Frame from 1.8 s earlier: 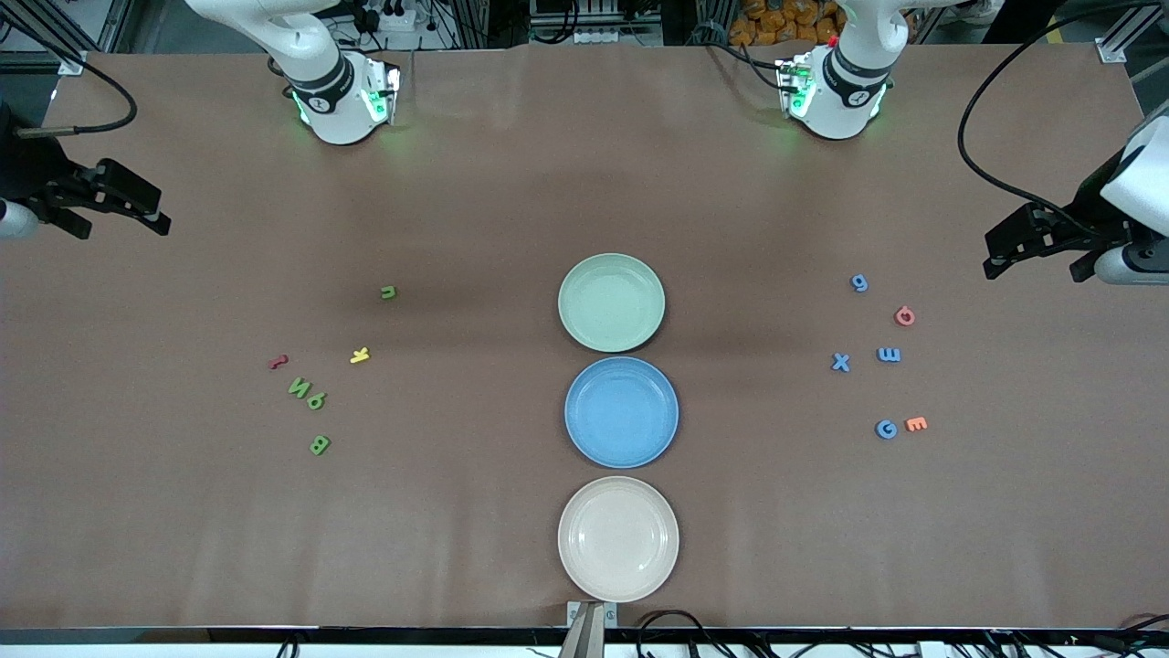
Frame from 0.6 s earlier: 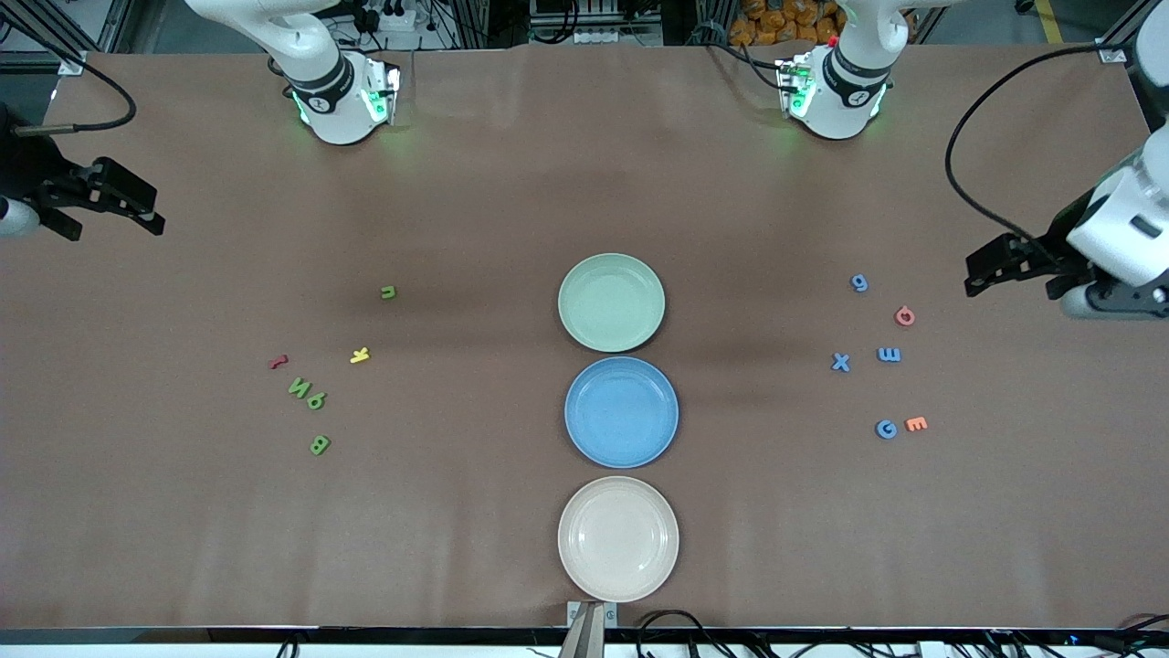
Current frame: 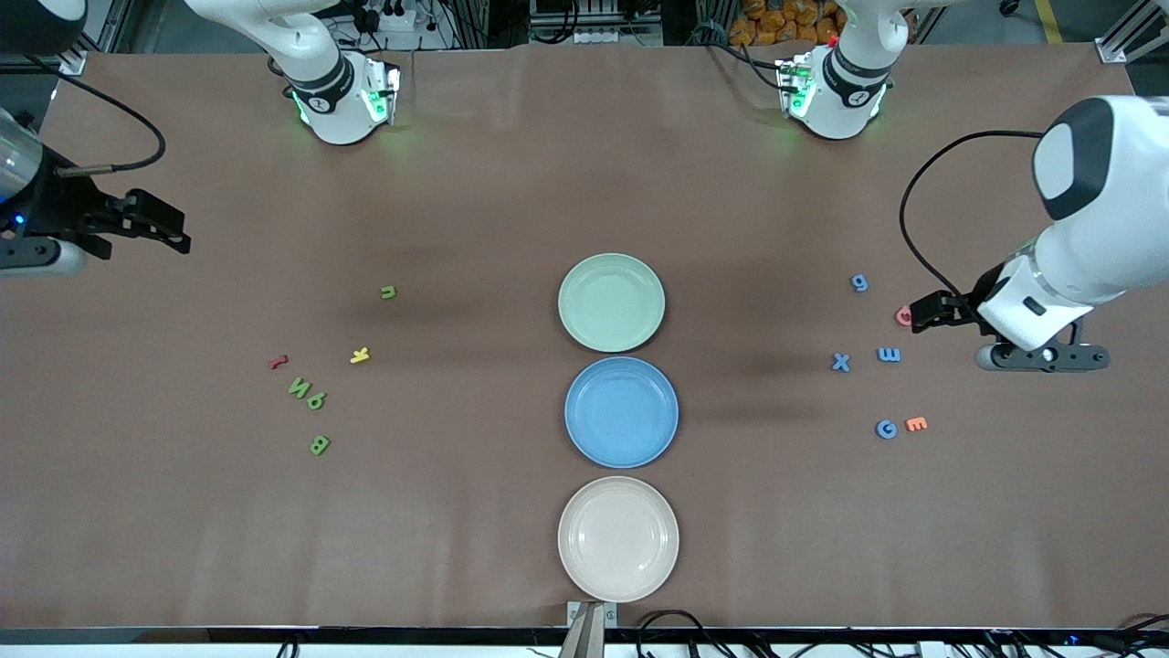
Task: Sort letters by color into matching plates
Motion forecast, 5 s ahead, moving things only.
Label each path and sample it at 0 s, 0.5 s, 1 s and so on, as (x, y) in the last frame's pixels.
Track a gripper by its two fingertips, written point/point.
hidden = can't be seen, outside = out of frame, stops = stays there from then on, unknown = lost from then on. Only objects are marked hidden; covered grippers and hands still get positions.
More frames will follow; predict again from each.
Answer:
robot's left gripper: (916, 328)/(979, 329) (892, 326)/(949, 327) (862, 333)/(914, 331) (836, 341)/(886, 338) (835, 335)/(883, 327) (868, 319)/(911, 302) (848, 307)/(886, 285) (828, 301)/(862, 277) (826, 295)/(861, 272) (842, 300)/(878, 279) (846, 301)/(881, 280)
robot's right gripper: (116, 253)/(187, 247) (140, 259)/(208, 254) (163, 278)/(227, 273) (187, 302)/(247, 298) (208, 329)/(265, 327) (239, 364)/(292, 362) (241, 378)/(290, 377) (276, 395)/(315, 396) (296, 411)/(329, 420) (296, 428)/(321, 441) (302, 440)/(324, 454)

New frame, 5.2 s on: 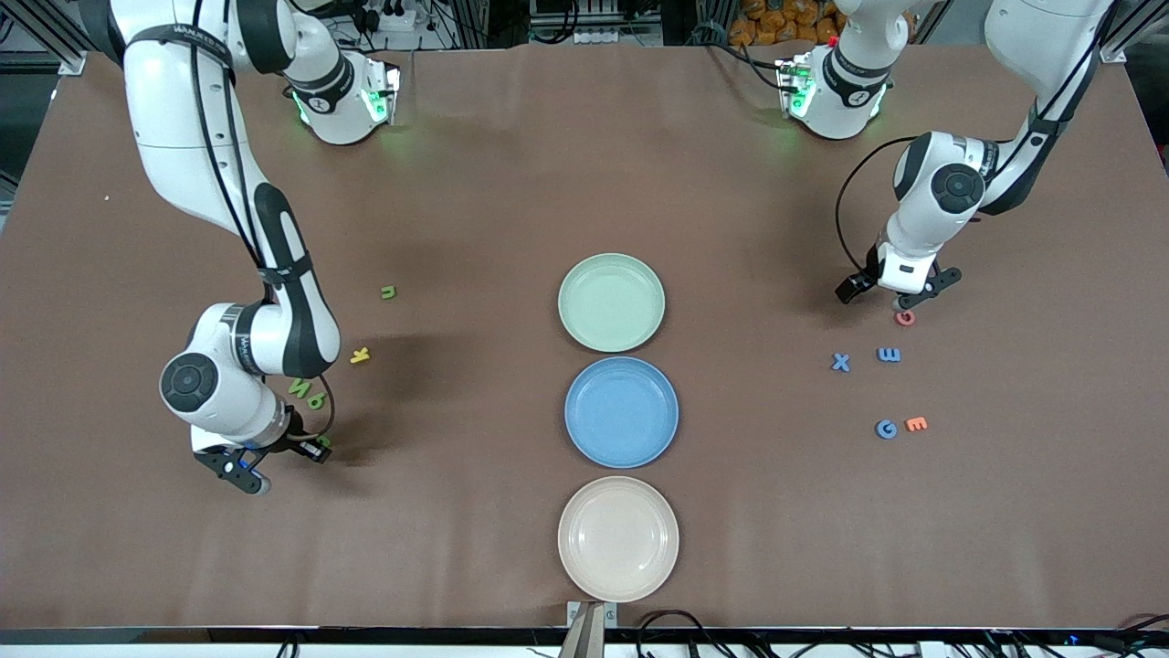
blue lowercase letter g: hidden hidden hidden (858, 289) (852, 302) (821, 324) (768, 339) (714, 355) (676, 373) (660, 400) (632, 411)
robot's left gripper: (845, 300)/(881, 280) (841, 298)/(877, 278) (843, 296)/(869, 282) (847, 291)/(860, 284) (846, 305)/(858, 300) (817, 331)/(828, 325) (754, 345)/(766, 340) (701, 358)/(712, 353) (670, 378)/(680, 373) (656, 404)/(666, 398) (653, 418)/(689, 405)
robot's right gripper: (302, 441)/(324, 455) (304, 442)/(324, 455) (307, 442)/(324, 453) (311, 444)/(322, 451) (324, 443)/(336, 450) (340, 434)/(352, 440) (373, 411)/(386, 416) (417, 387)/(430, 393) (467, 364)/(479, 371) (514, 341)/(526, 348) (552, 313)/(564, 320)

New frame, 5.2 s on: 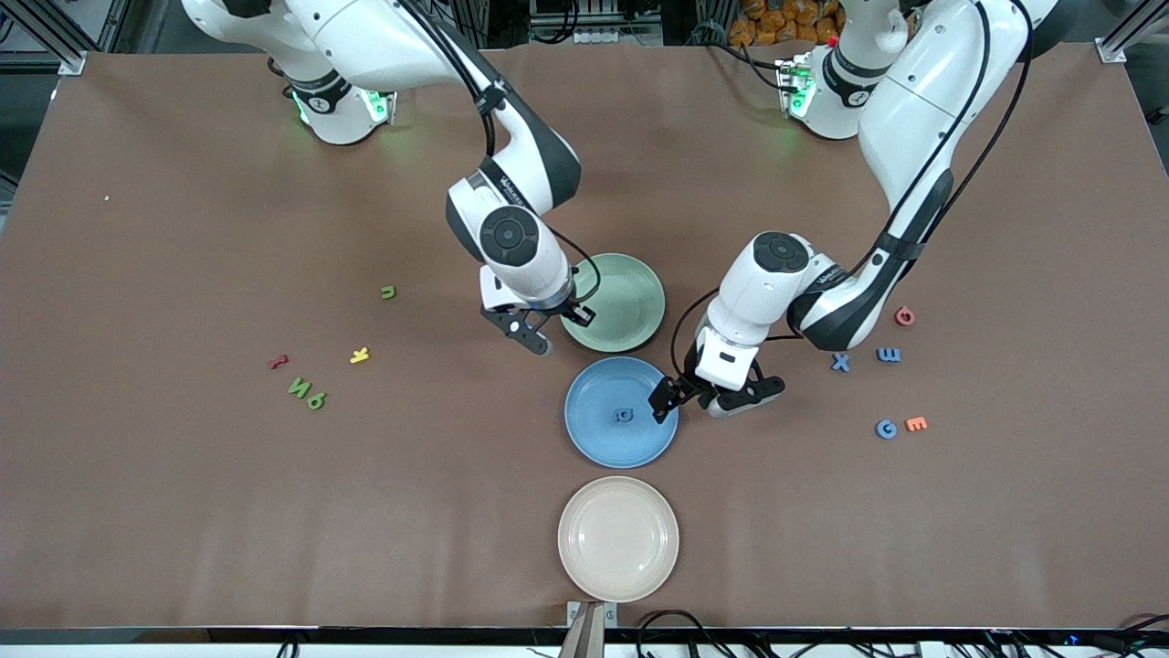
robot's left gripper: (658, 420)/(698, 405) (701, 409)/(742, 391) (728, 409)/(773, 394) (759, 387)/(806, 378) (781, 369)/(829, 365) (800, 357)/(848, 359) (811, 356)/(859, 362) (817, 354)/(865, 363) (816, 355)/(855, 363) (829, 362)/(843, 363) (815, 368)/(829, 370)
robot's right gripper: (564, 308)/(575, 315) (585, 303)/(596, 311) (584, 293)/(610, 311) (572, 303)/(599, 323) (515, 297)/(545, 317) (438, 307)/(470, 324) (375, 330)/(408, 346) (336, 356)/(363, 375) (312, 365)/(337, 387) (300, 364)/(325, 387) (290, 371)/(322, 402)

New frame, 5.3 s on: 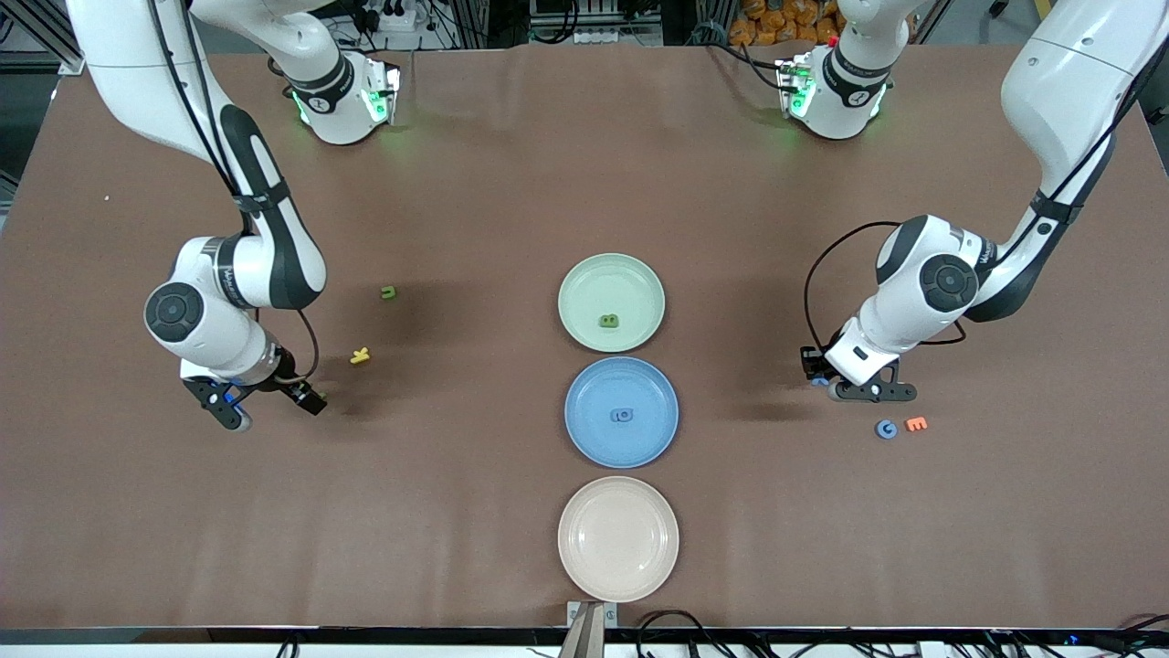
blue letter X: (818, 380) (793, 386) (768, 391) (724, 389) (681, 391) (652, 402) stops
robot's left gripper: (810, 375)/(825, 376) (789, 382)/(803, 382) (757, 389)/(771, 387) (711, 387)/(725, 383) (672, 391)/(685, 385) (649, 405)/(662, 398) (642, 415)/(676, 399) (683, 423)/(728, 406) (741, 437)/(787, 419) (790, 436)/(838, 422) (826, 434)/(876, 424)
robot's right gripper: (288, 374)/(320, 405) (291, 376)/(320, 409) (305, 382)/(324, 409) (312, 385)/(326, 405) (314, 386)/(327, 405) (313, 388)/(325, 406) (310, 388)/(323, 407) (309, 389)/(321, 407) (309, 392)/(321, 410) stops

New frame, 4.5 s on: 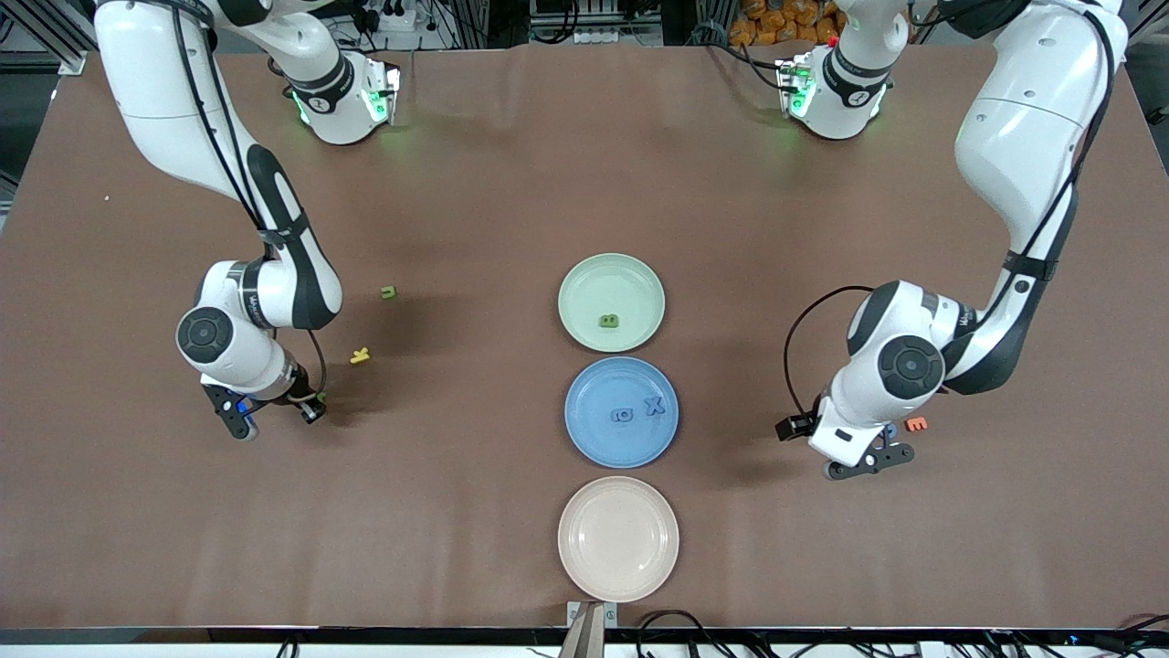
green 6-shaped letter: (316, 400) (316, 400) hidden hidden hidden hidden hidden hidden hidden hidden (597, 307)
blue capital letter G: (886, 430) hidden hidden (886, 430) (886, 430) (886, 430) (885, 431) (884, 433) (883, 436) (851, 437) (805, 436)
robot's left gripper: (791, 436)/(839, 423) (828, 433)/(877, 423) (854, 424)/(903, 418) (858, 421)/(907, 415) (856, 424)/(904, 419) (858, 424)/(905, 422) (857, 424)/(904, 424) (873, 427)/(890, 427) (873, 430)/(891, 430) (856, 437)/(874, 436) (793, 431)/(810, 427)
robot's right gripper: (312, 397)/(320, 409) (312, 401)/(319, 412) (327, 395)/(336, 406) (402, 372)/(413, 381) (471, 342)/(484, 349) (535, 307)/(547, 314) (587, 291)/(598, 299) (596, 290)/(614, 305) (584, 289)/(618, 317) (510, 276)/(544, 311) (406, 294)/(442, 329)

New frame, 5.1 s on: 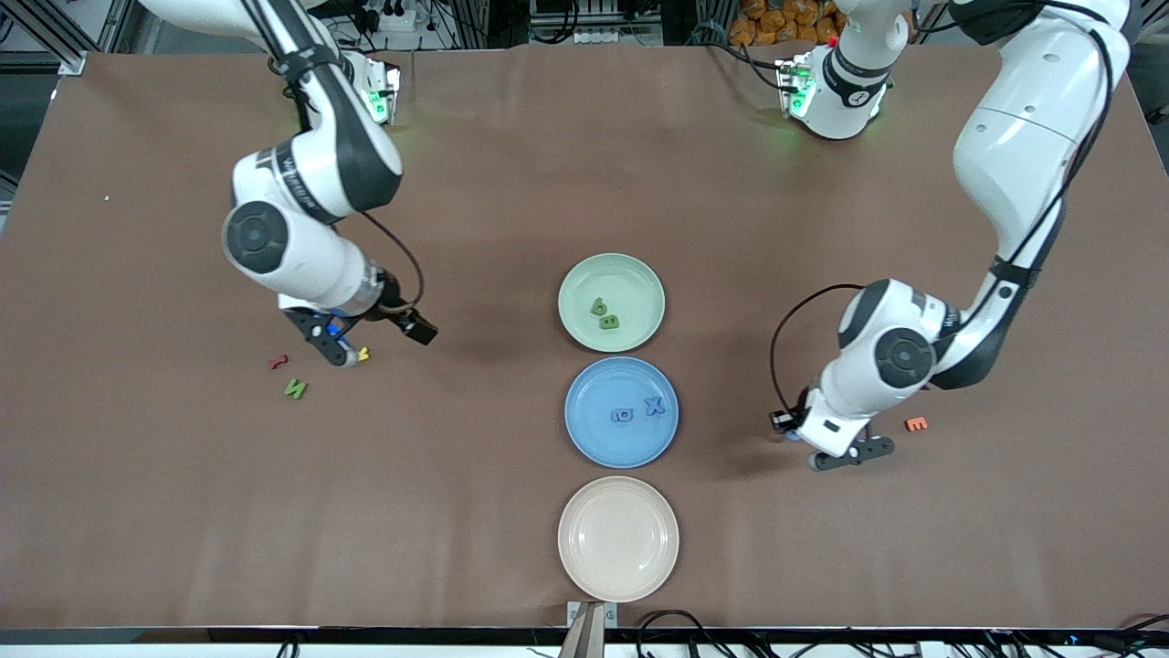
blue capital letter G: (793, 433) (700, 410) hidden hidden hidden (590, 398) stops
robot's left gripper: (782, 429)/(799, 425) (692, 407)/(708, 401) (624, 374)/(640, 368) (596, 365)/(637, 354) (637, 384)/(684, 370) (684, 391)/(731, 379) (724, 384)/(772, 376) (776, 366)/(826, 363) (823, 359)/(874, 360) (855, 352)/(905, 355) (879, 344)/(929, 350)
robot's right gripper: (395, 296)/(431, 331) (315, 316)/(353, 345) (263, 349)/(305, 369) (259, 375)/(299, 394) (271, 380)/(305, 397) (273, 383)/(304, 398) (282, 386)/(307, 398) (287, 389)/(300, 395) (292, 392)/(306, 397) (297, 390)/(312, 395) (335, 383)/(349, 390)

